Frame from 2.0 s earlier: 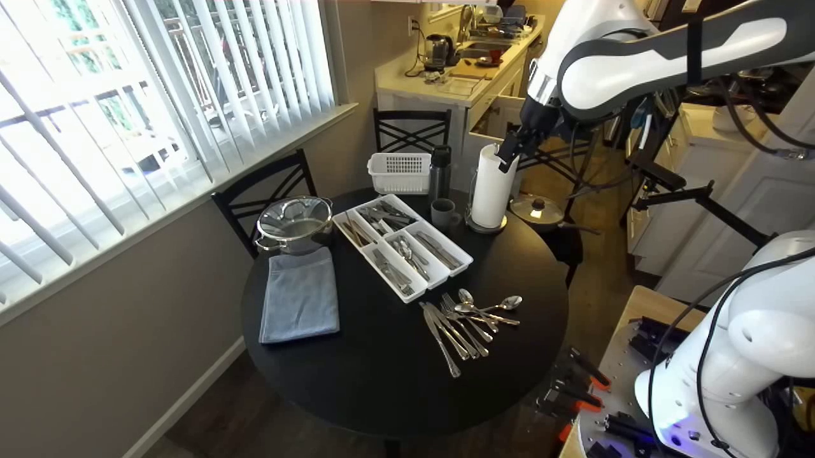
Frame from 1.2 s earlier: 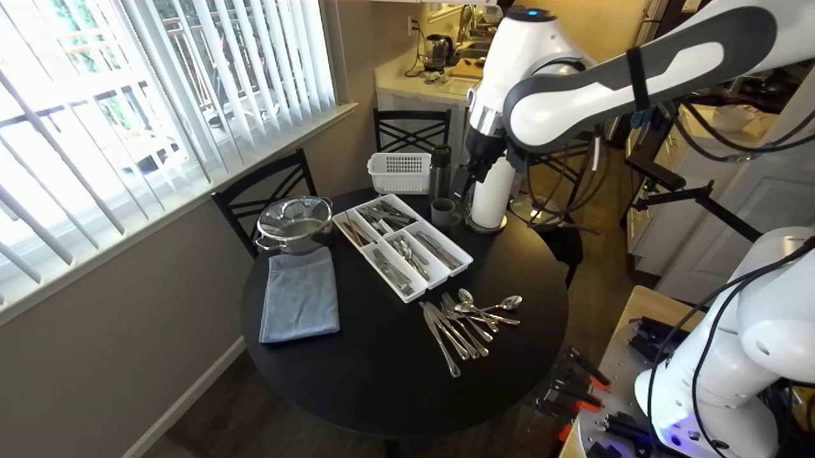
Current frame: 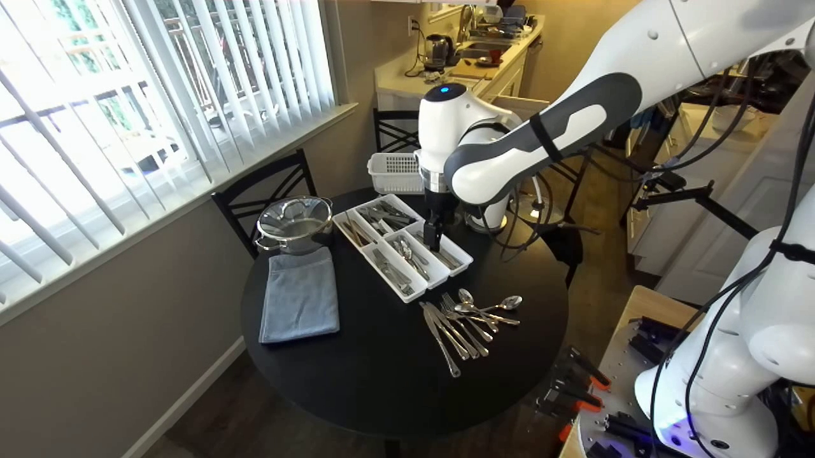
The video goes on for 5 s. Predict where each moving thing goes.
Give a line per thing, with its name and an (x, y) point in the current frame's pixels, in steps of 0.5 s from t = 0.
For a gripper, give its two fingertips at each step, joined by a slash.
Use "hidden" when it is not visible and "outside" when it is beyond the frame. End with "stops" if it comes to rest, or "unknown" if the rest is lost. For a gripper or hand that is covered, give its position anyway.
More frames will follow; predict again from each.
silver table knife: (444, 331) (444, 331) (444, 331) (444, 331) (444, 331) (444, 331) (444, 331) (444, 331) (448, 338) (456, 345) (455, 349)
gripper: (449, 225)/(435, 249) (439, 280)/(415, 296) (427, 305)/(402, 317) (425, 306)/(398, 316) (414, 329)/(382, 333) (423, 326)/(393, 330) (438, 323)/(412, 333) (443, 327)/(420, 344) (439, 333)/(416, 350) (443, 345)/(418, 360) (444, 340)/(420, 356)

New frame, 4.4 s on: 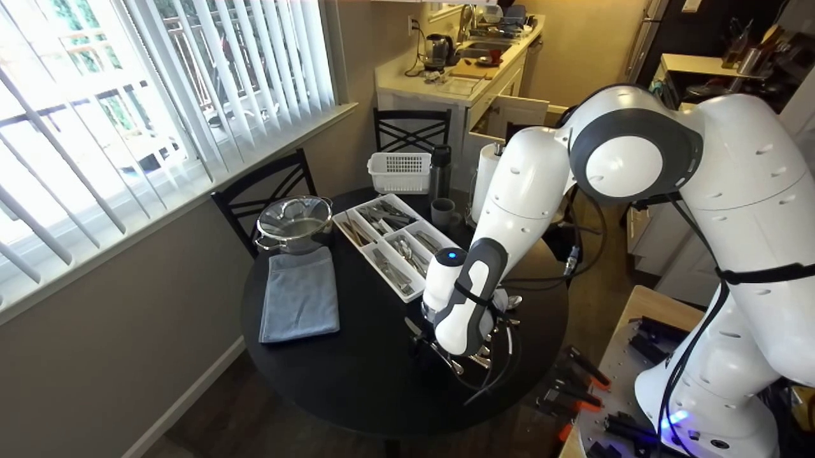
silver table knife: (434, 346) (429, 350) (429, 350) (429, 350) (428, 349) (425, 348) (422, 348) (418, 332) (413, 312) (416, 291) (427, 261)
gripper: (442, 344)/(417, 359) (444, 342)/(419, 357) (439, 339)/(421, 362) (442, 344)/(429, 370) (438, 348)/(431, 364) (431, 357)/(429, 361) (429, 355)/(428, 358) (417, 310)/(415, 313) (418, 312)/(416, 315) (419, 298)/(416, 301) (426, 258)/(423, 260)

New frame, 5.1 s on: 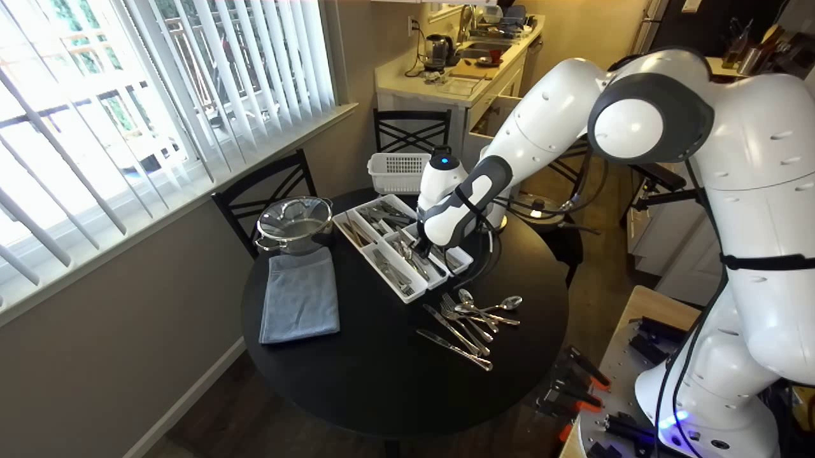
gripper: (425, 255)/(423, 257) (425, 245)/(422, 247) (436, 242)/(434, 244) (440, 240)/(437, 242) (440, 235)/(432, 243) (426, 229)/(408, 245) (408, 252)/(389, 272) (422, 289)/(405, 311) (426, 301)/(410, 323) (423, 310)/(409, 333) (430, 335)/(415, 359)

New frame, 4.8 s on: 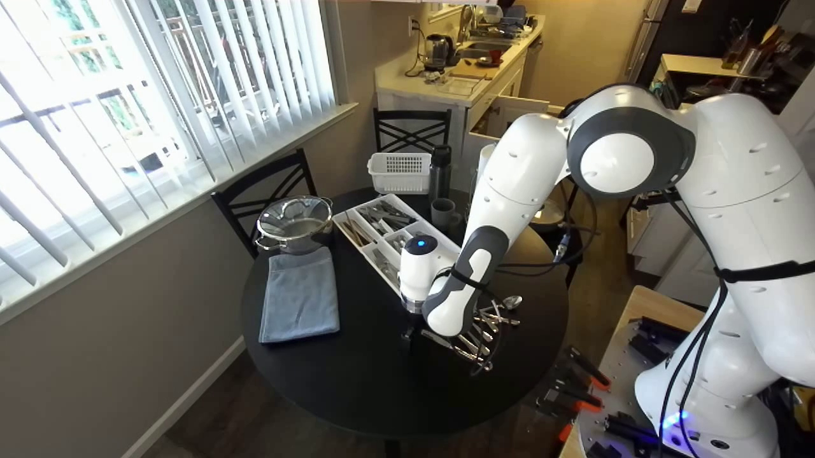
gripper: (425, 329)/(410, 353) (439, 339)/(422, 362) (445, 338)/(428, 359) (438, 336)/(423, 358) (458, 343)/(443, 364) (465, 345)/(449, 366) (461, 344)/(445, 365) (460, 347)/(443, 367) (469, 346)/(452, 366) (468, 340)/(453, 362) (459, 344)/(445, 367)

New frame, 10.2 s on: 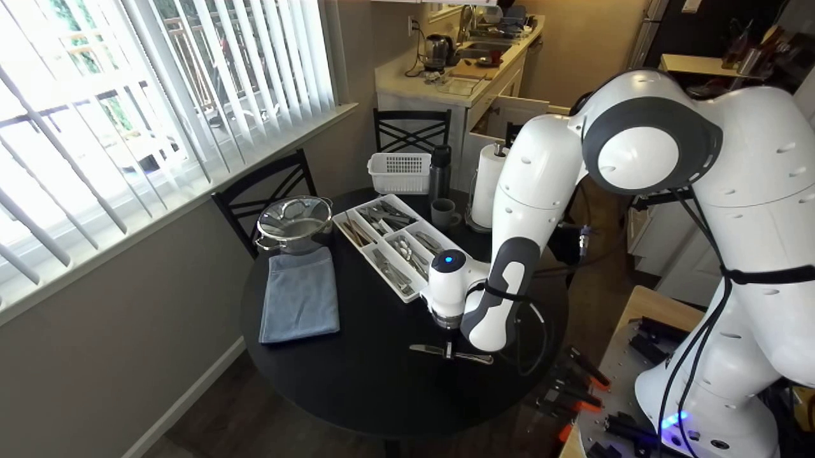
silver table knife: (451, 354) (445, 347) (440, 328) (435, 308) (430, 289) (446, 255) stops
gripper: (452, 353)/(452, 357) (445, 346)/(445, 350) (434, 299)/(432, 303) (432, 291)/(430, 294) (433, 287)/(431, 290) (449, 253)/(447, 255) (437, 243)/(434, 245) (434, 248)/(431, 250) (436, 245)/(434, 246) (436, 242)/(427, 249) (421, 235)/(402, 248)

